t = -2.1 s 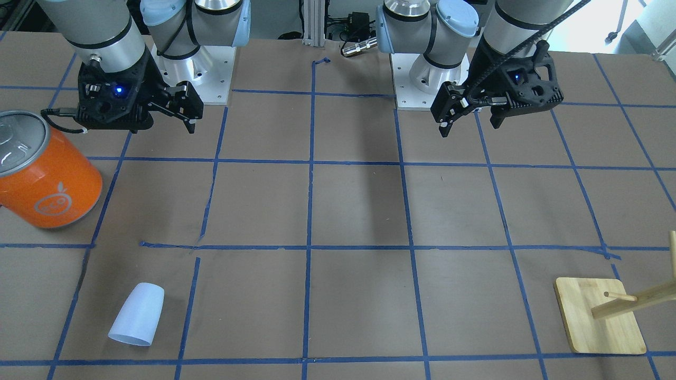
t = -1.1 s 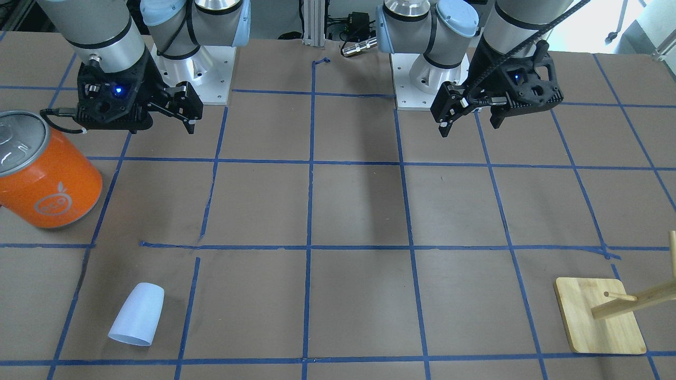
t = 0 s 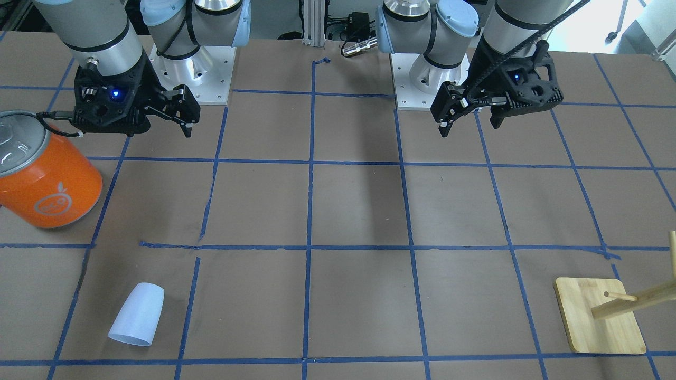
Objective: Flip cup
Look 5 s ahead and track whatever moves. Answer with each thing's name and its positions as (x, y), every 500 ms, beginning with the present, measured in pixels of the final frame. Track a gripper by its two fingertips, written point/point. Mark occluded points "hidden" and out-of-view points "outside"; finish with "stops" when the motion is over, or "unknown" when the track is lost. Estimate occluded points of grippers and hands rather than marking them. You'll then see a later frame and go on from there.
light blue cup: (137, 315) (137, 315) (137, 315) (138, 315) (140, 315) (143, 316) (170, 319) (197, 322) (224, 326) (279, 298) (337, 268)
robot's right gripper: (187, 134)/(134, 133) (179, 167)/(130, 158) (176, 231)/(129, 221) (166, 274)/(121, 266) (165, 304)/(123, 296) (166, 316)/(128, 309) (163, 320)/(129, 315) (201, 321)/(163, 324) (286, 298)/(250, 313) (327, 272)/(309, 298) (348, 251)/(348, 278)

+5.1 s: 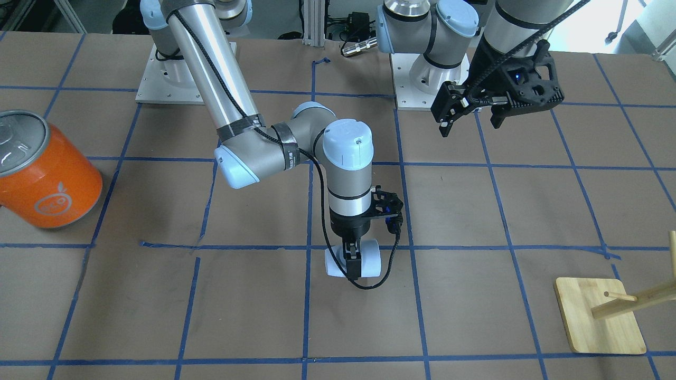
robot's left gripper: (492, 125)/(445, 133) (492, 125)/(445, 133) (494, 125)/(446, 133) (502, 131)/(457, 138) (508, 169)/(469, 171) (483, 218)/(455, 214) (443, 240)/(424, 228) (406, 249)/(388, 234) (384, 254)/(367, 239) (369, 256)/(357, 246) (364, 259)/(364, 258)
robot's right gripper: (350, 249)/(352, 276) (351, 242)/(355, 268) (353, 240)/(358, 266) (355, 239)/(359, 266) (359, 235)/(362, 267) (346, 242)/(336, 279) (267, 240)/(220, 268) (216, 197)/(162, 206) (213, 186)/(159, 189) (179, 199)/(124, 197) (166, 187)/(111, 184)

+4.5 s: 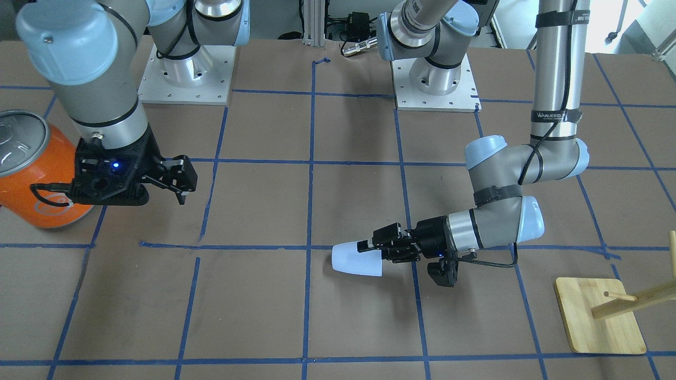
light blue cup: (357, 260) (360, 265) (388, 275) (469, 294) (498, 301) (498, 301) (495, 300) stops
robot's left gripper: (370, 256)/(357, 245) (364, 258)/(363, 257) (390, 278)/(389, 278) (465, 299)/(463, 299) (486, 297)/(484, 297) (483, 298)/(481, 298) (497, 298)/(472, 295) (531, 263)/(478, 258) (531, 176)/(476, 174) (501, 135)/(447, 134) (483, 144)/(428, 143)
robot's right gripper: (185, 198)/(130, 198) (164, 188)/(109, 185) (176, 180)/(122, 178) (179, 174)/(125, 173) stops

